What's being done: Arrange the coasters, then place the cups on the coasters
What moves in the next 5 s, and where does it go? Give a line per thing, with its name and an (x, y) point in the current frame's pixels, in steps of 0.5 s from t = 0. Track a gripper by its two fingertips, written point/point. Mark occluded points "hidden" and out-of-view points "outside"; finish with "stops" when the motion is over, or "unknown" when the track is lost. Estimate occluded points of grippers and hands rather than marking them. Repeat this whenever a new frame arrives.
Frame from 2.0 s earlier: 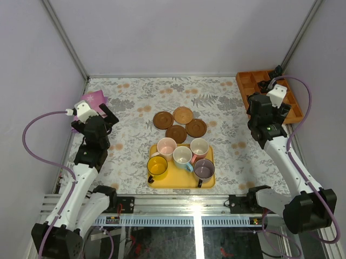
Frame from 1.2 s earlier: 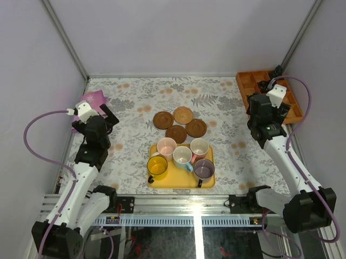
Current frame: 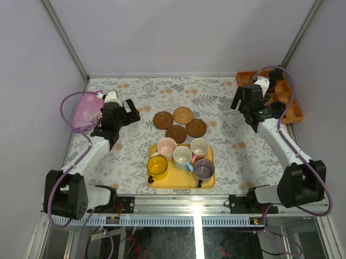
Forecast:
brown wooden coaster: (163, 120) (163, 120) (163, 120) (163, 120) (163, 120) (162, 120) (157, 119) (151, 116) stops
tan woven coaster: (183, 115) (183, 115) (183, 115) (183, 115) (183, 115) (184, 115) (191, 114) (208, 110) (207, 111) hidden (207, 111)
robot's left gripper: (122, 116)/(139, 111) (143, 109)/(159, 107) (153, 102)/(168, 101) (152, 108)/(159, 108) (177, 113)/(177, 113) (170, 115)/(171, 115) (153, 117)/(154, 117) (150, 113)/(151, 113) (164, 106)/(165, 106) (173, 123)/(175, 123) (174, 132)/(176, 132)
robot's right gripper: (237, 103)/(254, 108) (230, 101)/(230, 101) (206, 99)/(206, 99) (190, 105)/(190, 105) (190, 116)/(190, 116) (185, 117)/(185, 117) (195, 114)/(195, 114) (210, 111)/(210, 111) (199, 115)/(199, 115) (196, 127)/(196, 127) (204, 131)/(204, 131)

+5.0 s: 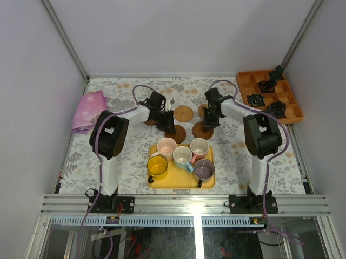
brown wooden coaster: (151, 116) (151, 116) (141, 111) stops
dark brown wooden coaster: (176, 134) (171, 128) (161, 115) (161, 113) (161, 112) (161, 112) (162, 110) stops
brown wooden coaster: (203, 131) (223, 128) (232, 117) (231, 113) (226, 111) stops
robot's left gripper: (174, 132)/(175, 132) (169, 126)/(171, 126) (158, 112)/(160, 111) (159, 109)/(162, 108) (159, 109)/(165, 106) (160, 108)/(166, 106) (163, 106)/(169, 103) (159, 104)/(168, 100) (150, 112)/(159, 107) (144, 109)/(154, 104) (142, 111)/(152, 106)
robot's right gripper: (206, 131)/(206, 131) (226, 127)/(226, 127) (234, 116)/(234, 116) (231, 110)/(231, 110) (223, 109)/(223, 109) (222, 109)/(222, 109) (222, 104)/(224, 104) (206, 98)/(206, 98) (189, 107)/(189, 107) (182, 113)/(182, 113) (182, 115)/(182, 115)

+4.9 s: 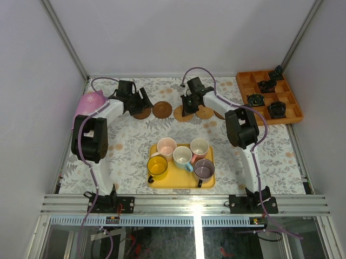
robot's left gripper: (142, 111)/(152, 106) (141, 112)/(151, 107) (140, 112)/(150, 107) (141, 112)/(151, 107) (141, 111)/(151, 106) (141, 111)/(151, 106) (141, 111)/(151, 106) (141, 111)/(151, 106) (141, 111)/(151, 106) (138, 112)/(148, 107) (136, 118)/(144, 114)
robot's right gripper: (183, 116)/(183, 116) (183, 113)/(183, 113) (183, 111)/(183, 111) (193, 100)/(193, 100) (202, 109)/(202, 109) (205, 114)/(205, 114) (205, 112)/(205, 112) (206, 110)/(206, 110) (213, 95)/(213, 95) (235, 102)/(235, 102) (237, 107)/(237, 107)

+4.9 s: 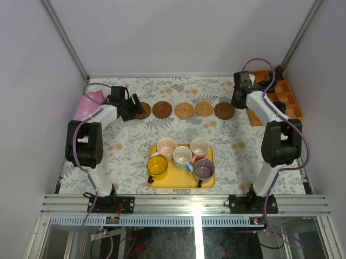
robot's left gripper: (135, 117)/(145, 112) (138, 122)/(141, 121) (139, 123)/(141, 122) (138, 124)/(141, 123) (138, 124)/(141, 123) (138, 121)/(140, 120) (138, 120)/(140, 119) (138, 119)/(140, 117) (138, 122)/(141, 120) (129, 101)/(139, 97) (122, 100)/(138, 95)
robot's right gripper: (237, 107)/(237, 107) (236, 109)/(236, 109) (235, 121)/(235, 121) (230, 125)/(230, 125) (229, 126)/(229, 126) (227, 122)/(227, 122) (227, 120)/(227, 120) (227, 119)/(227, 119) (228, 122)/(228, 122) (236, 92)/(245, 93) (235, 85)/(251, 88)

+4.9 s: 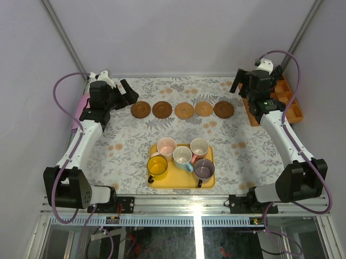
purple mug with black handle: (204, 170) (204, 170) (204, 170) (204, 170) (204, 170) (204, 170) (205, 168) (207, 168) (213, 157) hidden (236, 95)
robot's left gripper: (122, 100)/(138, 94) (127, 109)/(142, 104) (137, 116)/(153, 113) (140, 117)/(155, 114) (140, 119)/(156, 115) (141, 119)/(156, 115) (141, 119)/(156, 115) (141, 119)/(156, 117) (143, 120)/(157, 118) (142, 120)/(157, 118) (141, 116)/(156, 113)
robot's right gripper: (234, 84)/(253, 88) (225, 110)/(231, 111) (205, 140)/(216, 139) (203, 166)/(216, 163) (198, 185)/(215, 179) (200, 187)/(218, 182) (205, 183)/(216, 181) (206, 182)/(209, 181) (217, 184)/(220, 183) (221, 140)/(224, 140) (236, 110)/(239, 111)

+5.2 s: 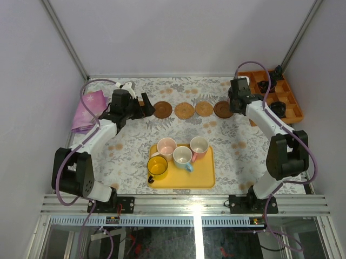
purple mug with black handle: (236, 95) (231, 95) (228, 99) (228, 100) (226, 103) stops
robot's right gripper: (234, 109)/(237, 109) (229, 109)/(232, 109) (227, 111)/(230, 111) (227, 113)/(230, 113) (226, 115)/(228, 115) (223, 115)/(231, 115) (225, 108)/(234, 109) (200, 125)/(218, 123) (192, 141)/(209, 138) (191, 146)/(208, 143) (191, 148)/(208, 146)

